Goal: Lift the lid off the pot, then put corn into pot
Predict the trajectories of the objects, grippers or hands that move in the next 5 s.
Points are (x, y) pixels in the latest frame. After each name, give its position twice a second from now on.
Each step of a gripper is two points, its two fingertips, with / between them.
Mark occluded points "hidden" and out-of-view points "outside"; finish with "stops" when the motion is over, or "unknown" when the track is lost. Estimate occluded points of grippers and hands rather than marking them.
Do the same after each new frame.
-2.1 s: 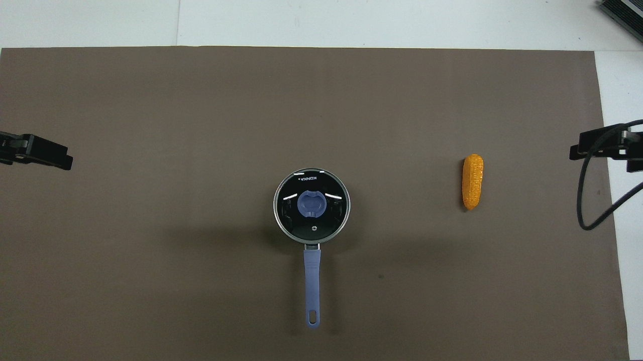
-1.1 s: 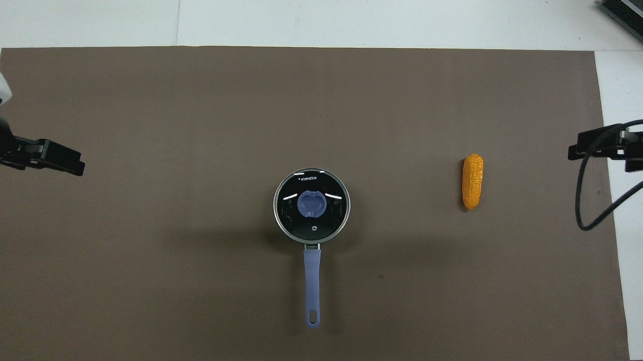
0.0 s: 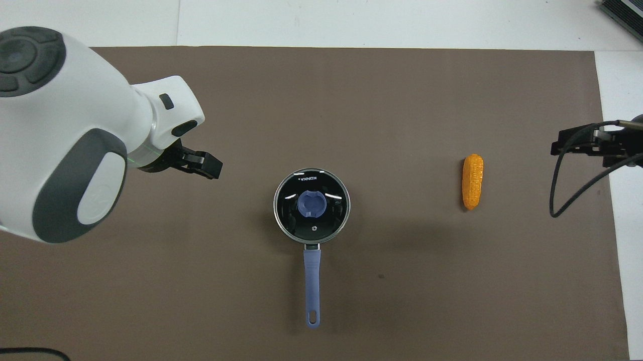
glass lid with blue knob: (311, 206) (311, 206) (311, 206) (311, 206) (311, 206) (311, 203) (278, 190) (233, 172) (172, 169) (139, 194) (140, 221)
yellow corn cob: (472, 182) (472, 182) (472, 182) (472, 182) (472, 182) (474, 181) (454, 171) (427, 159) (357, 173) (319, 191) (308, 204)
robot's left gripper: (207, 171)/(160, 160) (266, 177)/(222, 168) (314, 184)/(272, 180) (333, 196)/(293, 193) (330, 200)/(291, 198) (323, 199)/(296, 199) (313, 184)/(284, 184) (244, 162)/(214, 166) (179, 158)/(150, 160) (144, 186)/(116, 189) (144, 214)/(119, 216)
robot's right gripper: (605, 160)/(556, 149) (557, 165)/(515, 155) (507, 175)/(470, 170) (496, 172)/(461, 167) (492, 175)/(459, 171) (481, 174)/(467, 173) (479, 162)/(466, 161) (437, 150)/(423, 148) (366, 164)/(351, 160) (329, 184)/(314, 180) (317, 191)/(303, 187)

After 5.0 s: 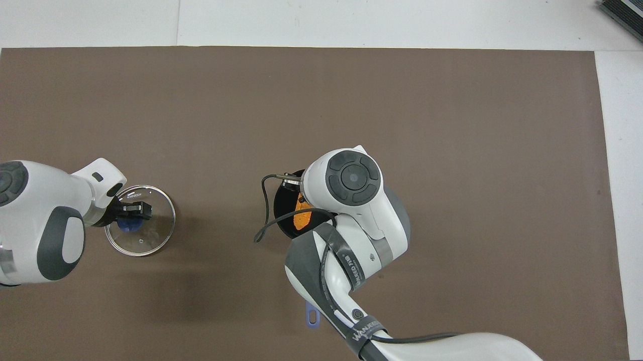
robot's left gripper: (145, 214)/(119, 216) (139, 198)/(101, 200) (113, 171)/(68, 171) (82, 166)/(31, 164) (65, 167)/(10, 163) stops
robot's right gripper: (317, 191)/(303, 187) (322, 196)/(305, 192) (331, 197)/(295, 187) (337, 177)/(298, 165) (417, 158)/(376, 139) (532, 169)/(486, 151) (612, 175)/(557, 164) outside/(586, 153) outside/(593, 154) outside/(596, 161) outside/(587, 162)

